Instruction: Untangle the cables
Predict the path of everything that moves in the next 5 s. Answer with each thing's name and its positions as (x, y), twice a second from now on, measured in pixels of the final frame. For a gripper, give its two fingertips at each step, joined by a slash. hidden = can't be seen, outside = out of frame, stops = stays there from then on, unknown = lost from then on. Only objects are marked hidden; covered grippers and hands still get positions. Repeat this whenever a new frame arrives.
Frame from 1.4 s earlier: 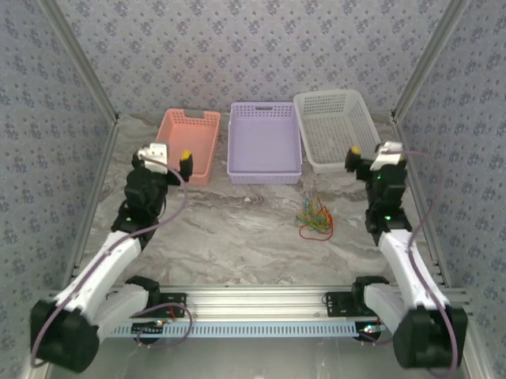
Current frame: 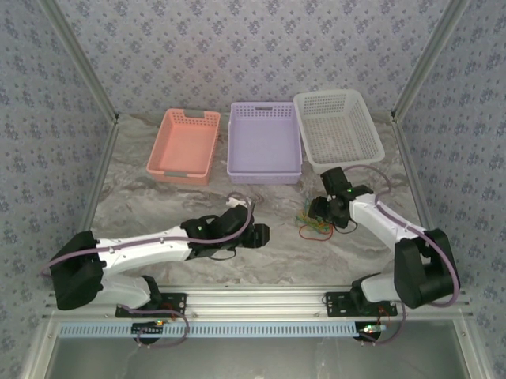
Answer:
red cable: (319, 228) (308, 228) (294, 232) (284, 230) (252, 224) (241, 230) (237, 234) (242, 229) (250, 223) (258, 216) (272, 209)
red cable: (323, 220) (311, 222) (296, 222) (284, 220) (255, 211) (242, 217) (236, 221) (233, 220) (231, 217) (227, 216) (219, 220)
yellow cable: (315, 219) (311, 223) (294, 221) (279, 218) (251, 206) (237, 215) (230, 220) (228, 218) (225, 215) (222, 214) (215, 219)
green cable: (312, 218) (310, 220) (293, 226) (277, 223) (249, 210) (233, 218) (226, 221) (223, 220) (221, 218) (218, 217) (211, 221)
robot's left gripper: (249, 232)/(266, 232) (263, 224)/(280, 223) (274, 217)/(290, 212) (268, 213)/(268, 213) (235, 202)/(235, 201) (221, 213)/(222, 213) (214, 219)/(215, 219) (213, 212)/(213, 212) (214, 212)/(214, 212) (204, 217)/(204, 216) (192, 225)/(193, 225)
robot's right gripper: (314, 214)/(332, 220) (316, 217)/(317, 217) (297, 220)/(298, 220) (288, 216)/(289, 216) (269, 202)/(278, 203) (279, 219)/(288, 221) (249, 241)/(261, 241) (244, 228)/(255, 237) (246, 229)/(248, 231) (279, 210)/(279, 210) (299, 199)/(300, 199)

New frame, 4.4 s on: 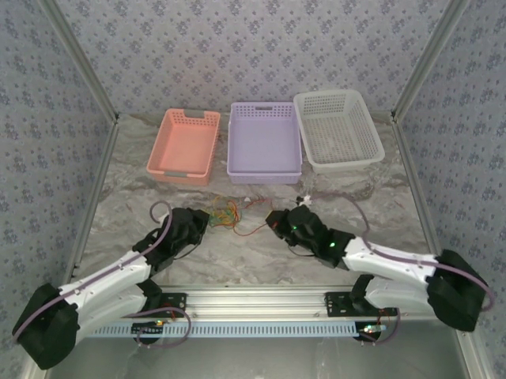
red cable: (255, 218) (269, 210) (283, 203) (289, 193) (276, 186) (259, 189) (258, 188) (256, 185) (257, 180) (250, 178) (243, 184)
red cable: (229, 215) (221, 219) (213, 223) (209, 226) stops
yellow cable: (224, 213) (217, 218) (210, 223) (205, 225) stops
green cable: (219, 216) (213, 220) (206, 224) (201, 226) stops
robot's left gripper: (207, 215)/(207, 214) (193, 224)/(193, 223) (187, 226)/(187, 225) (182, 222)/(194, 209) (212, 179)/(226, 172) (244, 167)/(253, 167) (229, 142)/(229, 142) (218, 135)/(219, 135) (193, 138)/(214, 140) (219, 180)/(221, 156) (231, 170)/(222, 148)
robot's right gripper: (267, 217)/(268, 217) (298, 199)/(299, 199) (309, 195)/(310, 195) (306, 183)/(307, 183) (288, 178)/(288, 178) (271, 179)/(271, 179) (262, 180)/(263, 180) (252, 184)/(253, 184) (266, 178)/(267, 177) (261, 174)/(262, 174) (251, 183)/(251, 182)

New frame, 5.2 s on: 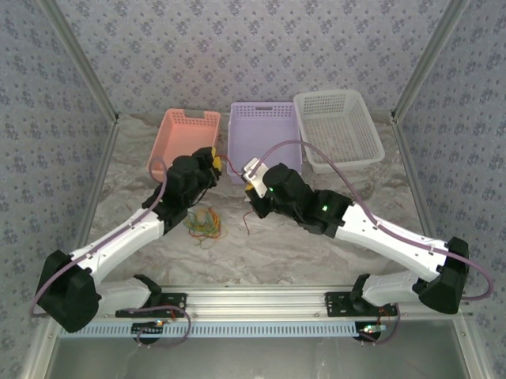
red cable: (241, 189) (264, 172) (286, 156) (309, 139) (329, 126) (341, 126) (347, 135) (349, 139) stops
red cable: (209, 227) (209, 227) (209, 227) (209, 227) (209, 227) (209, 227) (209, 227) (209, 227) (209, 224) (233, 209) (250, 211)
yellow cable: (205, 224) (205, 224) (205, 224) (205, 224) (205, 224) (205, 224) (205, 224) (205, 224) (206, 224) (214, 216) (217, 217)
robot's left gripper: (217, 157)/(214, 150) (208, 114)/(208, 114) (212, 108)/(224, 93) (201, 135)/(219, 124) (222, 186)/(243, 184) (205, 192)/(228, 190) (182, 206)/(202, 197) (186, 232)/(199, 222) (191, 228)/(198, 222) (185, 221)/(185, 221) (185, 218)/(185, 218)
robot's right gripper: (249, 187)/(250, 187) (239, 185)/(240, 185) (255, 181)/(256, 180) (325, 120)/(325, 120) (361, 90)/(361, 90) (341, 111)/(353, 118) (306, 127)/(319, 129) (230, 222)/(244, 218) (211, 215)/(218, 213) (240, 205)/(241, 205) (274, 194)/(275, 194)

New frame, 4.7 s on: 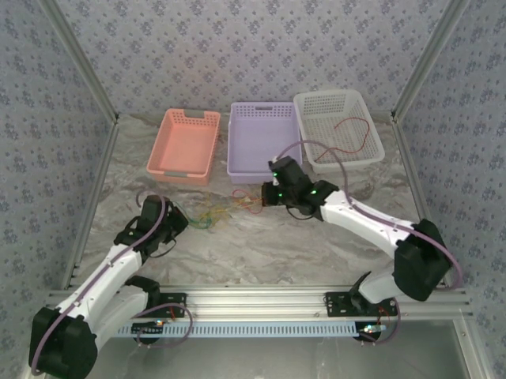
red cable: (248, 201) (251, 218) (244, 218) (246, 214) (249, 209) (251, 204) (253, 198) (256, 192) (254, 192) (251, 195) (248, 197)
yellow cable: (219, 212) (215, 221) (213, 220) (215, 219) (218, 218) stops
robot's left gripper: (183, 219)/(183, 219) (186, 218)/(186, 218) (186, 215)/(186, 215) (187, 215)/(187, 215) (187, 215)/(187, 215) (186, 219)/(186, 219) (194, 205)/(207, 194) (223, 183)/(232, 176) (242, 179)/(248, 173) (248, 178)/(251, 174) (246, 180)/(249, 177)
robot's right gripper: (264, 192)/(264, 192) (275, 200)/(286, 200) (266, 216)/(276, 214) (249, 212)/(261, 210) (258, 203)/(259, 203) (290, 180)/(291, 180) (287, 181)/(288, 181) (269, 181)/(269, 181) (259, 189)/(260, 188) stops

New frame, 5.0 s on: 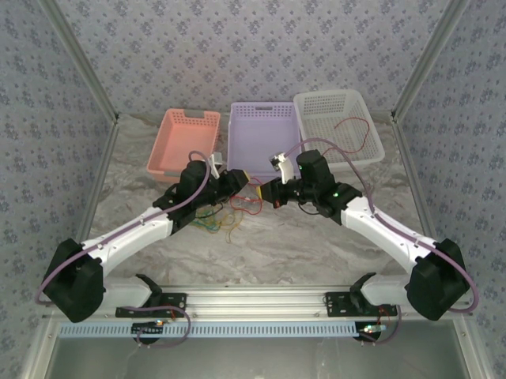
red cable: (248, 197) (256, 189) (264, 180) (273, 168) (279, 156) (278, 152) (286, 140) (319, 108) (350, 95) (342, 102) (330, 122)
robot's left gripper: (246, 180)/(249, 177) (241, 181)/(241, 181) (222, 198)/(222, 198) (225, 202)/(225, 202) (223, 200)/(223, 200) (217, 196)/(217, 196) (222, 195)/(222, 195) (241, 194)/(249, 176) (223, 194)/(235, 183) (216, 202)/(229, 194) (207, 198)/(220, 191)
robot's right gripper: (258, 190)/(258, 189) (259, 187)/(260, 187) (282, 168)/(283, 168) (303, 134)/(304, 134) (315, 116)/(315, 116) (319, 112)/(319, 112) (321, 109)/(321, 109) (343, 78)/(344, 78) (389, 75)/(389, 76) (384, 105)/(384, 105) (365, 109)/(364, 119)

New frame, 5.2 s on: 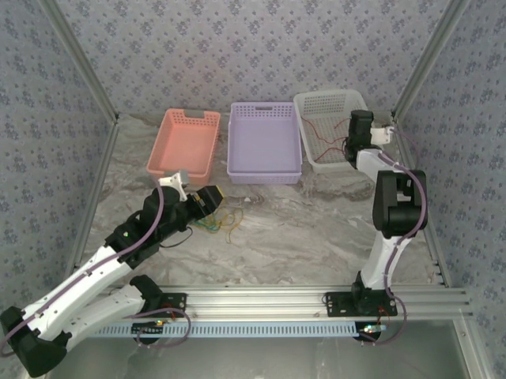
yellow cable: (221, 220) (221, 220) (221, 220) (218, 220) (213, 217) (208, 212) (218, 201) (227, 201) (220, 209) (217, 213) (218, 208)
green cable: (206, 221) (206, 221) (206, 221) (207, 221) (207, 215) (205, 206) (218, 200) (222, 204) stops
robot's left gripper: (207, 198)/(220, 191) (206, 205)/(220, 196) (185, 206)/(198, 193) (187, 227)/(196, 217) (195, 216)/(195, 216) (187, 192)/(187, 192) (204, 181)/(204, 181) (204, 187)/(204, 187) (199, 200)/(199, 200) (202, 198)/(202, 198) (206, 194)/(206, 194)
robot's right gripper: (362, 117)/(362, 134) (371, 106)/(374, 134) (307, 133)/(323, 144) (232, 228)/(249, 225) (232, 227)/(232, 227) (262, 205)/(263, 205) (228, 213)/(242, 203) (240, 205)/(241, 205) (293, 181)/(293, 181) (251, 219)/(263, 210) (235, 215)/(245, 202)

